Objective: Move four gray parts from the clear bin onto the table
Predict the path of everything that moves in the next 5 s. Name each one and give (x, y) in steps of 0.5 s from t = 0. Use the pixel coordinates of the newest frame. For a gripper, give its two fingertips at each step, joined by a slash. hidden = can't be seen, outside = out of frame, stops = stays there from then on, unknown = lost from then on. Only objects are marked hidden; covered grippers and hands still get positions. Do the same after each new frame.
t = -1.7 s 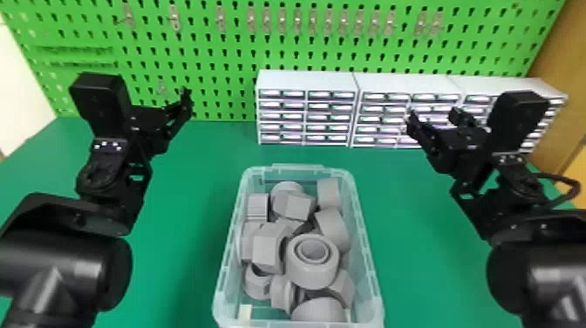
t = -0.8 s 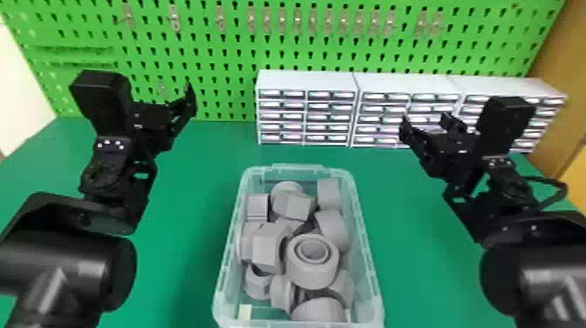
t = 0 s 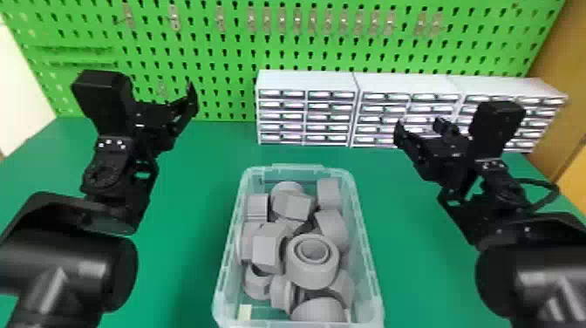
robot's right gripper: (400, 119)/(435, 117) (384, 126)/(417, 124) (353, 162)/(386, 157) (336, 199)/(368, 192) (340, 216)/(374, 210) (330, 236)/(363, 230) (325, 241)/(358, 234) (321, 243)/(353, 235) (313, 249)/(343, 237) (298, 247)/(328, 234) (291, 251)/(321, 239)

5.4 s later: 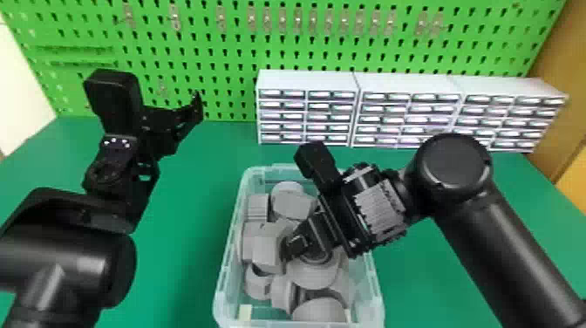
gray round bearing: (312, 262) (314, 264) (318, 267) (320, 268) (321, 269) (321, 253) (324, 230) (346, 198) (375, 191) (394, 205) (404, 227)
robot's left gripper: (145, 85)/(199, 93) (144, 86)/(198, 94) (145, 84)/(199, 93) (144, 83)/(198, 92) (143, 84)/(197, 92) (143, 85)/(197, 94) (141, 86)/(196, 94) (140, 89)/(194, 97) (136, 95)/(190, 103) (136, 101)/(189, 108) (138, 103)/(191, 110)
robot's right gripper: (285, 252)/(315, 240) (284, 260)/(313, 249) (287, 264)/(315, 253) (288, 266)/(316, 254) (295, 267)/(310, 260) (299, 258)/(309, 253) (300, 229)/(310, 226) (325, 187)/(336, 186) (357, 178)/(367, 180) (389, 190)/(399, 192) (396, 209)/(407, 210)

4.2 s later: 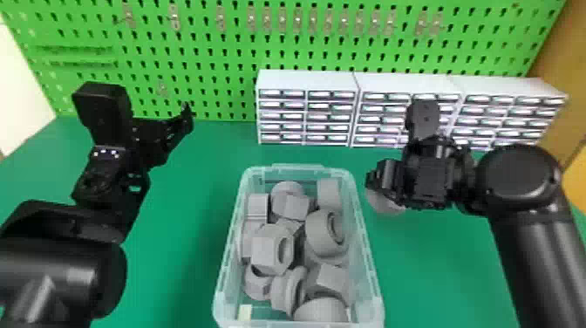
gray round bearing: (387, 192) (398, 214) (408, 236) (417, 255) stops
robot's left gripper: (135, 98)/(188, 105) (136, 101)/(189, 108) (141, 105)/(193, 112) (143, 106)/(195, 113) (144, 108)/(195, 115) (143, 107)/(194, 114) (143, 107)/(194, 114) (141, 108)/(192, 115) (140, 109)/(191, 116) (138, 110)/(189, 117) (133, 112)/(184, 118)
robot's right gripper: (371, 180)/(381, 183) (393, 195)/(404, 197) (399, 223)/(410, 224) (403, 243)/(414, 244) (398, 245)/(409, 246) (395, 243)/(407, 244) (389, 244)/(411, 245) (375, 203)/(401, 201) (363, 168)/(388, 164) (318, 160)/(343, 155) (290, 175)/(316, 169)

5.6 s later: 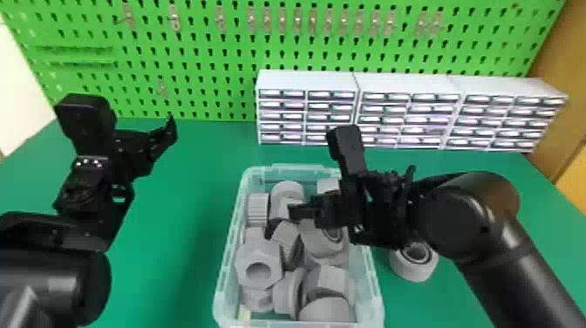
robot's left gripper: (120, 112)/(173, 117) (121, 110)/(173, 114) (121, 108)/(173, 112) (126, 107)/(178, 111) (128, 108)/(180, 112) (129, 107)/(180, 112) (131, 107)/(182, 112) (131, 107)/(182, 112) (130, 107)/(181, 111) (123, 107)/(175, 110) (121, 105)/(172, 109)
robot's right gripper: (289, 205)/(316, 198) (283, 222)/(309, 213) (284, 239)/(310, 228) (282, 254)/(307, 241) (280, 263)/(305, 251) (281, 263)/(305, 251) (270, 264)/(295, 251) (262, 267)/(287, 253) (255, 270)/(280, 255) (266, 272)/(291, 257) (273, 266)/(298, 251)

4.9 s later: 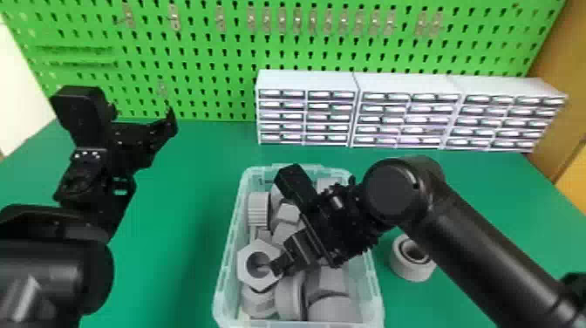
robot's left gripper: (121, 105)/(173, 109) (123, 105)/(174, 109) (127, 103)/(178, 108) (128, 102)/(179, 108) (127, 102)/(179, 107) (128, 99)/(180, 105) (130, 98)/(181, 104) (134, 97)/(185, 103) (135, 94)/(186, 101) stops
robot's right gripper: (272, 267)/(297, 253) (275, 255)/(300, 241) (262, 246)/(287, 232) (255, 249)/(280, 234) (263, 256)/(287, 241) (266, 256)/(291, 241) (264, 255)/(289, 240) (260, 254)/(284, 239) (259, 257)/(282, 241) stops

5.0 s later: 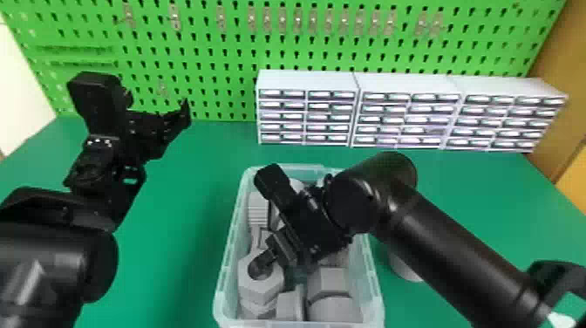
gray hex nut: (261, 277) (261, 278) (260, 272) (261, 263) (262, 242) (279, 216) (318, 196) (375, 193) (439, 220) (471, 253) (463, 270)
robot's left gripper: (138, 93)/(188, 101) (139, 91)/(189, 99) (141, 91)/(191, 99) (143, 93)/(193, 101) (144, 97)/(193, 105) (146, 104)/(195, 112) (144, 107)/(193, 112) (148, 112)/(197, 118) (161, 114)/(208, 120) (167, 116)/(214, 122) (172, 119)/(218, 125)
robot's right gripper: (258, 260)/(281, 245) (260, 264)/(282, 249) (265, 260)/(274, 254) (267, 254)/(276, 249) (267, 229)/(275, 224) (280, 200)/(288, 194) (327, 182)/(337, 178) (379, 180)/(390, 177) (463, 209)/(476, 208) (484, 249)/(497, 250) (479, 265)/(491, 266)

